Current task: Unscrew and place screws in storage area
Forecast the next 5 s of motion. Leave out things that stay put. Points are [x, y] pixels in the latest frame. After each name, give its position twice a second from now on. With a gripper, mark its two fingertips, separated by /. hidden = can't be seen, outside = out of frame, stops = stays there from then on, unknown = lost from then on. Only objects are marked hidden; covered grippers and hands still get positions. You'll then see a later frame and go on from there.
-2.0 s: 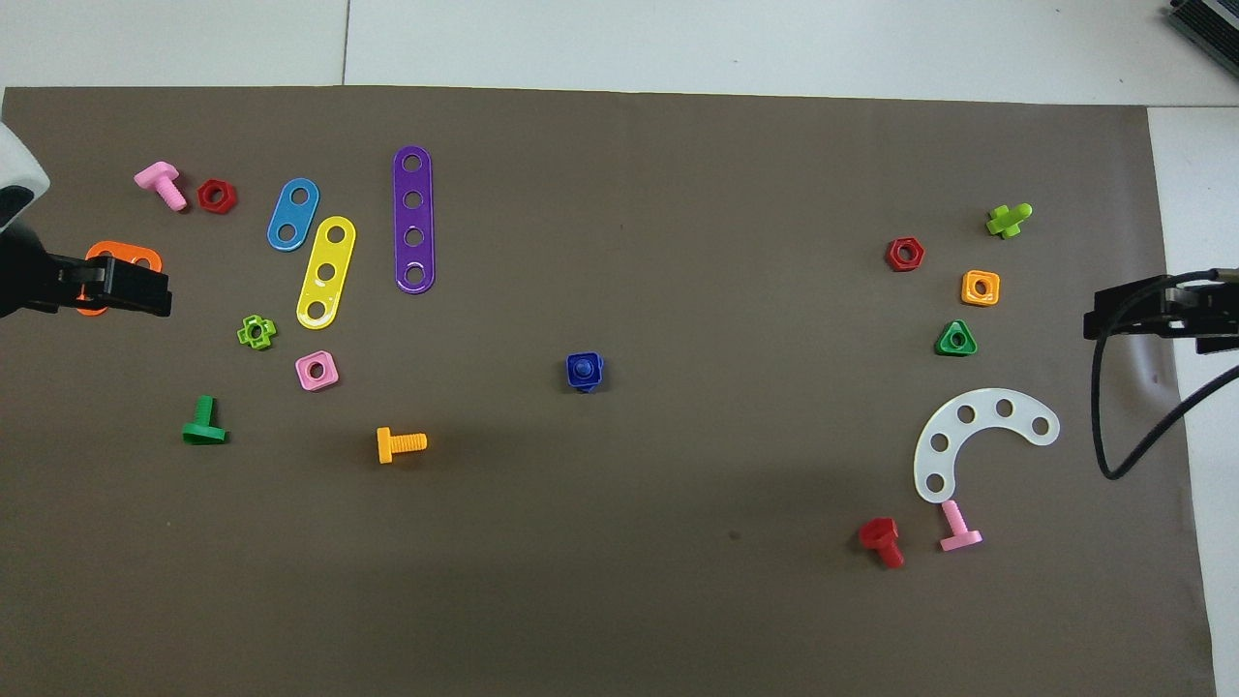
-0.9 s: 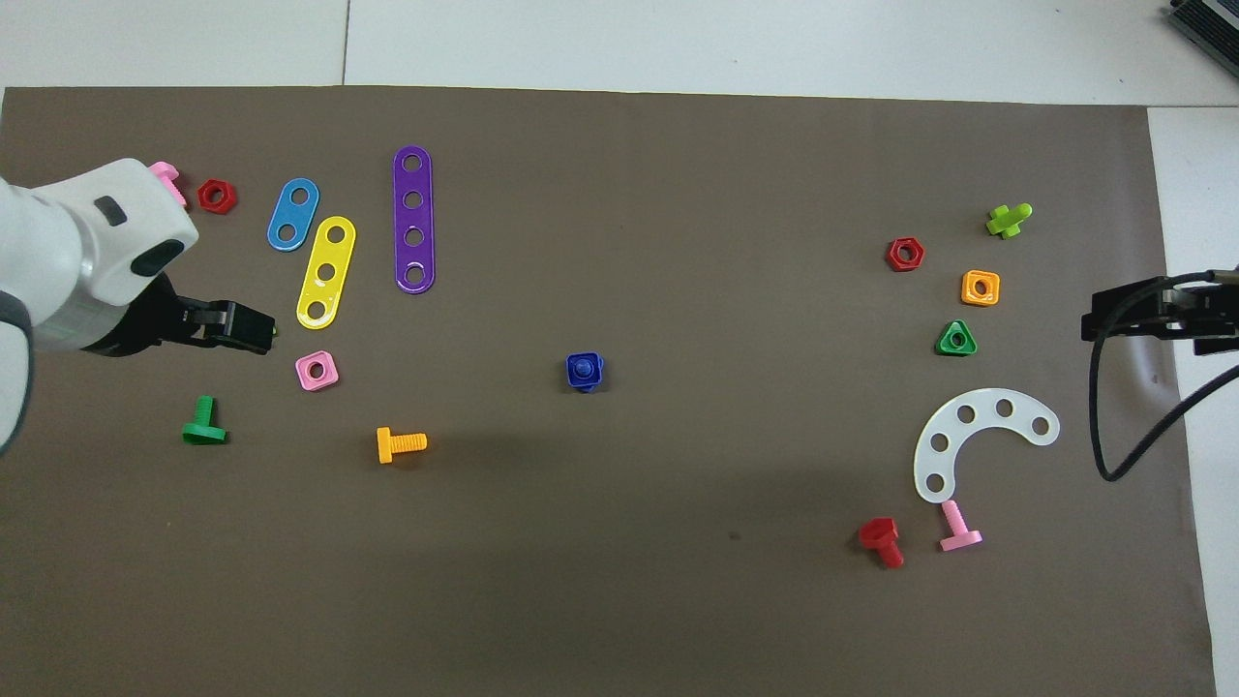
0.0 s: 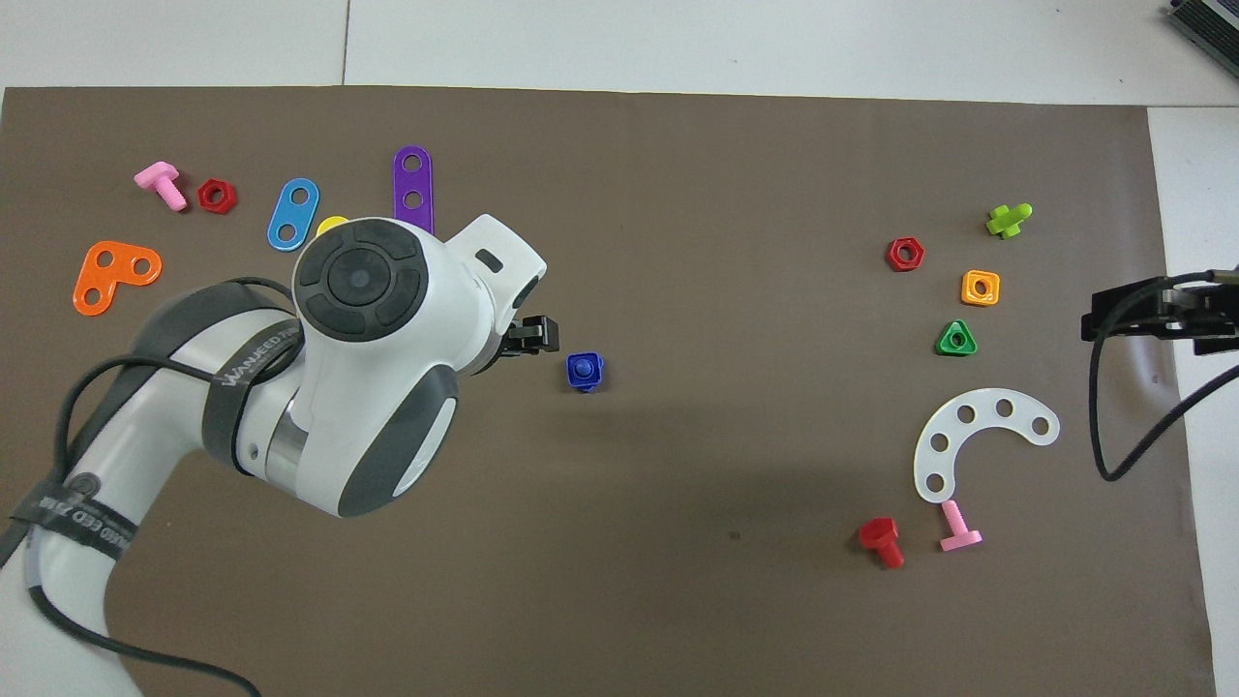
blue square nut: [585, 368] [585, 368] hidden hidden hidden hidden hidden hidden hidden hidden [494, 318]
robot's left gripper: [528, 341]/[447, 347] [601, 351]/[533, 361] [615, 360]/[553, 368] [612, 361]/[556, 367] [608, 364]/[557, 369] [604, 365]/[560, 368] [599, 365]/[564, 368] [598, 365]/[564, 367] [597, 358]/[563, 360] [594, 346]/[558, 349] [503, 310]/[466, 311]

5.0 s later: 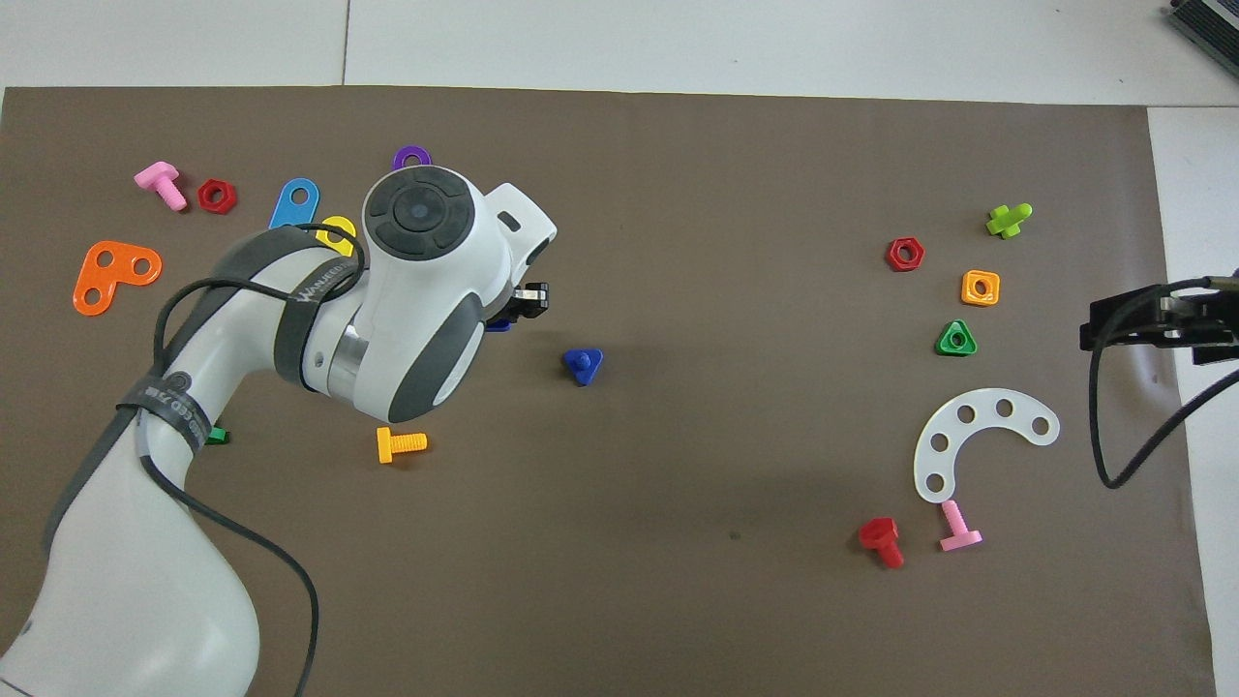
blue square nut: [498, 318] [410, 331] stops
blue triangular-head screw: [583, 364] [583, 364] [583, 364] [583, 364] hidden hidden hidden hidden hidden [869, 294] [901, 319]
robot's left gripper: [508, 311]/[471, 311] [428, 330]/[391, 325] [416, 322]/[345, 315] [289, 281]/[202, 277] [159, 286]/[59, 287] [137, 280]/[31, 283] [163, 295]/[60, 300] [197, 330]/[98, 333] [179, 317]/[76, 320] [128, 302]/[16, 308] [146, 299]/[38, 303]
robot's right gripper: [1198, 349]/[1090, 337] [1182, 325]/[1075, 315] [897, 319]/[802, 313] [688, 339]/[608, 334] [613, 353]/[542, 356] [609, 352]/[554, 357] [605, 362]/[574, 366] [597, 363]/[582, 365] [605, 338]/[591, 339] [822, 275]/[805, 276] [918, 316]/[904, 317]

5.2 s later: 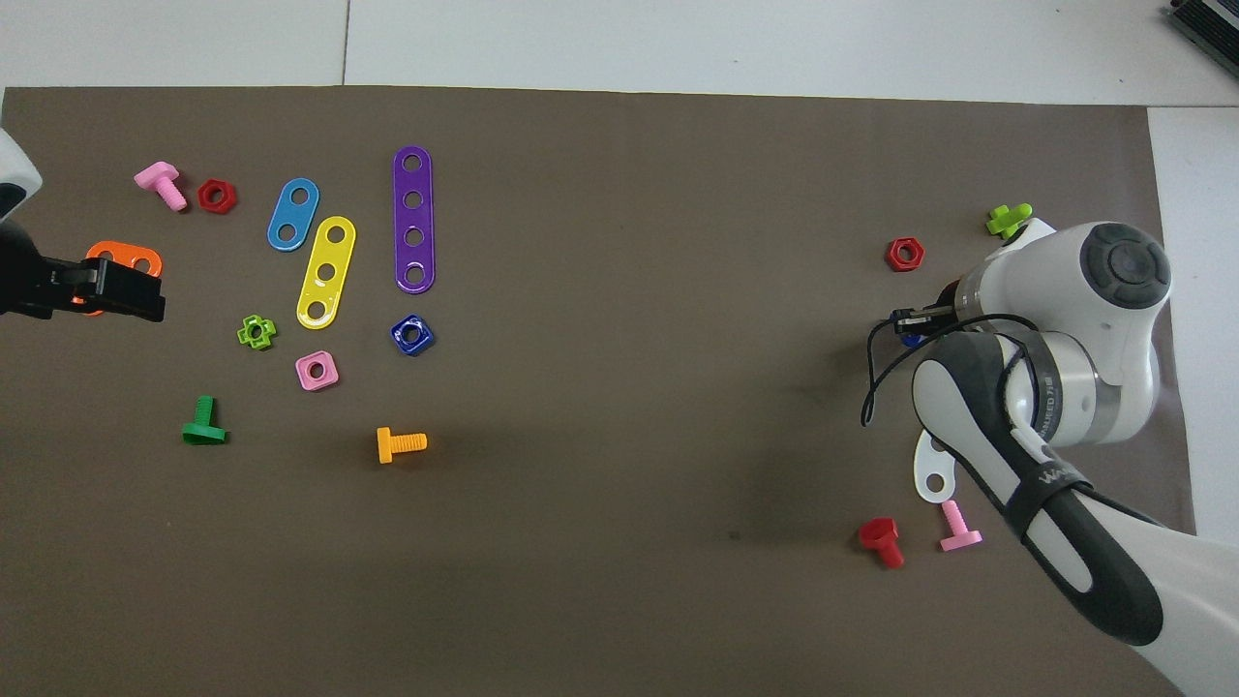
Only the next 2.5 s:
blue triangular-head screw: [918, 331] [895, 335] stops
robot's right gripper: [925, 325]/[911, 326] [909, 329]/[896, 330] [949, 301]/[887, 302] [1107, 308]/[1020, 296] [1231, 340]/[1121, 325] [1215, 347]/[1104, 335]

